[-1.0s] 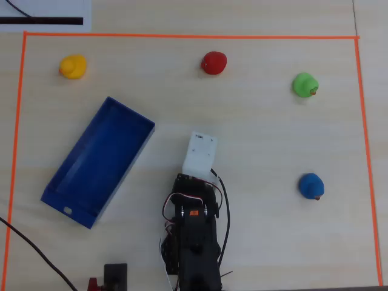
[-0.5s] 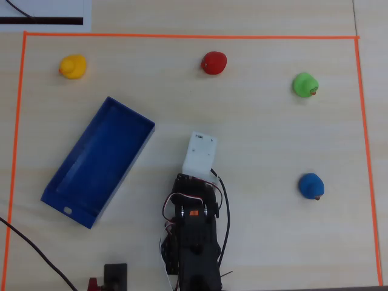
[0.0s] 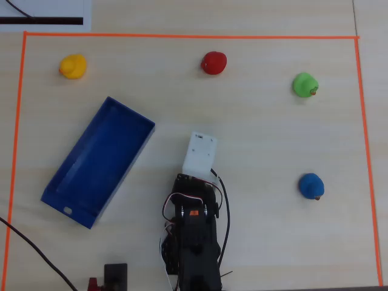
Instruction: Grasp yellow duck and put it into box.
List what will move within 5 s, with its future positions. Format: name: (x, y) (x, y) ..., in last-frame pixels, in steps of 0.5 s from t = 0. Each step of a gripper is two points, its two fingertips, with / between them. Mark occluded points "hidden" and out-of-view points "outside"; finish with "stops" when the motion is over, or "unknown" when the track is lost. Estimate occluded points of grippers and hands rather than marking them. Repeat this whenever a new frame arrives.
gripper: (191, 180)/(191, 180) (191, 180)/(191, 180) (191, 180)/(183, 177) (187, 136)/(156, 120) (118, 92)/(83, 82) (87, 81)/(49, 80) (86, 79)/(54, 89) (85, 51)/(52, 59) (83, 59)/(50, 66) (72, 57)/(41, 63) (74, 61)/(57, 65)

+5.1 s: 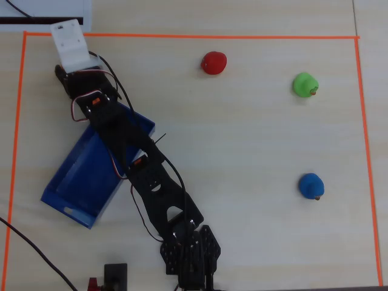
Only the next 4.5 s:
yellow rubber duck: hidden hidden hidden hidden (111, 170) (100, 179) (100, 171) (102, 161) stops
blue rectangular box: (98, 162) (98, 162) (98, 162) (98, 162) (99, 163) (104, 168) stops
gripper: (75, 62)/(64, 65) (80, 50)/(76, 51) (110, 44)/(105, 43) (114, 139)/(109, 138) (114, 164)/(110, 163) (116, 170)/(86, 166) (148, 129)/(145, 129) (194, 155)/(194, 155) (192, 180)/(192, 180) (190, 180)/(188, 180)

